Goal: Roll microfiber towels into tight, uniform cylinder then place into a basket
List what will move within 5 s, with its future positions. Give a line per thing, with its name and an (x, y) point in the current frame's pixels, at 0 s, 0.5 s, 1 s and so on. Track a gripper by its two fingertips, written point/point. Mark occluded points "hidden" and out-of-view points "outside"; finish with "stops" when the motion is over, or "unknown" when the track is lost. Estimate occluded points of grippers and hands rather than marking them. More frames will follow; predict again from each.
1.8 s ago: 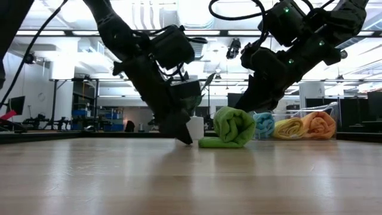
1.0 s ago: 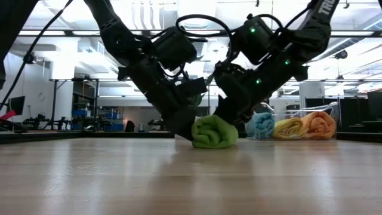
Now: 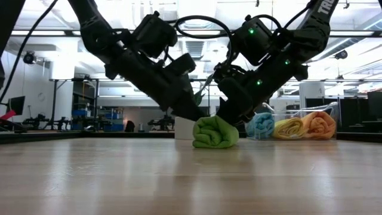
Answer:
robot's left gripper: (207, 120)/(207, 120) (212, 136)/(212, 136) (209, 142)/(209, 142) (208, 142)/(208, 142) (208, 142)/(208, 142) (213, 120)/(213, 120) (210, 109)/(210, 109) (217, 102)/(217, 102) (241, 116)/(241, 116) (224, 138)/(224, 138) (224, 142)/(224, 142)
robot's right gripper: (207, 133)/(207, 133) (211, 136)/(211, 136) (211, 120)/(211, 120) (207, 107)/(207, 107) (209, 141)/(209, 141) stops

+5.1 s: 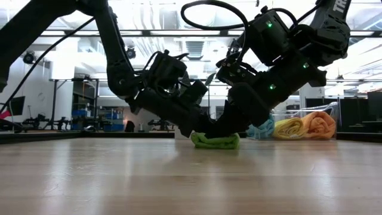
green microfiber towel: (215, 135) (217, 133) (217, 133) (217, 133) (218, 133) (220, 133) (221, 133) (234, 128) (263, 108) (270, 103) (277, 105)
robot's left gripper: (224, 142)/(224, 142) (222, 143)/(222, 143) (222, 142)/(222, 142) (223, 142)/(223, 142) (224, 139)/(224, 139) (224, 136)/(224, 136) (224, 136)/(224, 136) (212, 100)/(212, 100) (180, 55)/(180, 55) (184, 59)/(184, 59) (184, 60)/(184, 60)
robot's right gripper: (209, 142)/(209, 142) (223, 143)/(223, 143) (242, 98)/(243, 98) (243, 126)/(252, 133) (229, 119)/(244, 132) (216, 125)/(231, 141) (218, 134)/(228, 144) (236, 139)/(236, 139) (264, 97)/(264, 97) (272, 83)/(272, 83) (273, 101)/(274, 101)

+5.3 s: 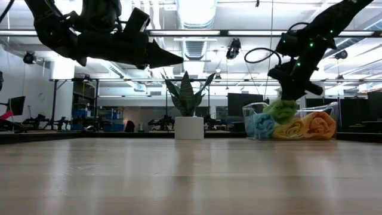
green microfiber towel: (281, 112) (282, 114) (284, 115) (284, 115) (282, 114) (281, 111) (283, 102) (274, 103) (273, 107) (275, 109) (275, 109)
robot's left gripper: (184, 60)/(184, 60) (184, 60)/(184, 60) (184, 61)/(184, 61) (183, 64)/(183, 64) (184, 63)/(184, 63) (182, 63)/(182, 63) (180, 60)/(180, 60) (178, 65)/(178, 65) (177, 70)/(177, 70) stops
robot's right gripper: (281, 107)/(281, 107) (279, 110)/(283, 111) (286, 105)/(296, 105) (282, 107)/(284, 107) (285, 119)/(285, 119) (275, 93)/(275, 93) (283, 70)/(283, 70) (270, 87)/(270, 87) (270, 86)/(270, 86) (278, 99)/(278, 99) (270, 87)/(276, 93)

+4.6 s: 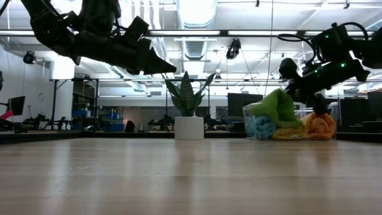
green microfiber towel: (275, 109) (275, 109) (275, 109) (275, 109) (275, 110) (270, 78) (268, 33) (242, 78) (231, 76) (220, 74) (220, 67)
robot's left gripper: (177, 70)/(177, 70) (177, 70)/(177, 70) (176, 73)/(176, 73) (176, 73)/(176, 73) (176, 73)/(176, 73) (176, 70)/(176, 70) (163, 40)/(163, 40) (152, 37)/(152, 37) (152, 37)/(152, 37) (152, 37)/(152, 37) (175, 85)/(175, 85)
robot's right gripper: (277, 98)/(278, 99) (268, 86)/(276, 92) (291, 76)/(296, 76) (283, 89)/(284, 82) (274, 102)/(274, 93) (261, 53)/(261, 53) (259, 9)/(259, 9) (242, 61)/(242, 61) (233, 56)/(233, 56) (210, 77)/(210, 77) (222, 34)/(222, 34)

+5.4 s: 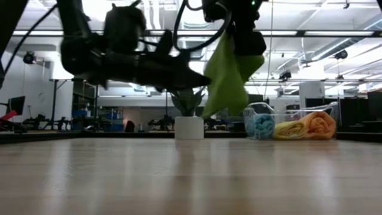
green microfiber towel: (232, 75) (238, 82) (229, 109) (221, 118) (215, 123) (211, 126) (205, 125) (205, 128) (207, 130) (205, 138) (191, 136)
robot's left gripper: (208, 82)/(208, 82) (239, 96)/(239, 96) (224, 128)/(224, 128) (199, 134)/(199, 134) (164, 117)/(164, 117) (165, 112)/(165, 112) (167, 87)/(167, 87) (163, 79)/(163, 79) (180, 100)/(180, 100) (195, 132)/(195, 132) (175, 143)/(175, 143)
robot's right gripper: (228, 42)/(228, 42) (222, 54)/(222, 54) (211, 85)/(211, 85) (209, 100)/(209, 100) (197, 112)/(197, 112) (192, 124)/(192, 121) (189, 119)/(188, 111) (193, 121)/(192, 113) (208, 114)/(203, 107) (263, 124)/(252, 117) (241, 123)/(236, 119)

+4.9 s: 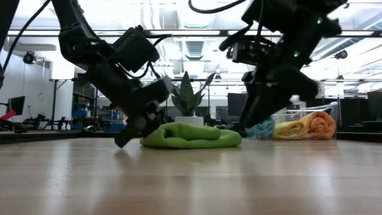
green microfiber towel: (191, 136) (193, 137) (193, 138) (189, 139) (184, 139) (195, 139) (195, 139) (195, 139) (201, 139) (207, 139) (213, 139)
robot's left gripper: (171, 149)/(171, 149) (186, 102)/(186, 102) (185, 132)/(185, 132) (170, 150)/(170, 150) (168, 139)/(168, 139) (171, 95)/(171, 95) (167, 114)/(167, 114) (172, 129)/(172, 129) (165, 156)/(165, 156) (180, 150)/(180, 150) (175, 80)/(175, 80)
robot's right gripper: (249, 126)/(244, 122) (232, 122)/(230, 116) (223, 124)/(224, 120) (227, 145)/(227, 145) (224, 132)/(224, 132) (230, 119)/(230, 117) (231, 127)/(230, 126) (212, 145)/(212, 145) (226, 146)/(226, 146) (217, 134)/(217, 134) (232, 111)/(232, 111)

